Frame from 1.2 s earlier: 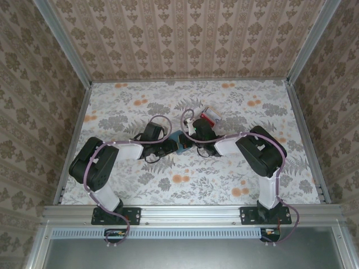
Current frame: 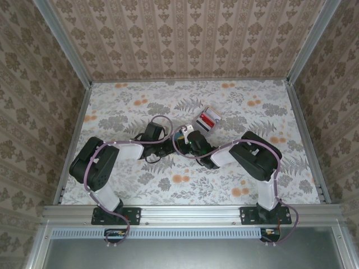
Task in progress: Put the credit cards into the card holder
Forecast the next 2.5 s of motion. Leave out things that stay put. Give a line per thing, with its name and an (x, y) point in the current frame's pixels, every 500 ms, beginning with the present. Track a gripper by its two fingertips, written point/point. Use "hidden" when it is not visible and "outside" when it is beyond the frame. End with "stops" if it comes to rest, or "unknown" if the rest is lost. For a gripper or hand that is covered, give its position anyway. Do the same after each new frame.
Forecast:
robot's left gripper: (175, 150)/(178, 148) (174, 149)/(178, 148) (158, 129)/(164, 127) (110, 128)/(127, 120) (97, 141)/(117, 134) (100, 135)/(119, 131)
robot's right gripper: (180, 142)/(180, 142) (180, 142)/(184, 141) (181, 125)/(190, 120) (222, 108)/(241, 106) (249, 126)/(270, 130) (244, 123)/(264, 125)

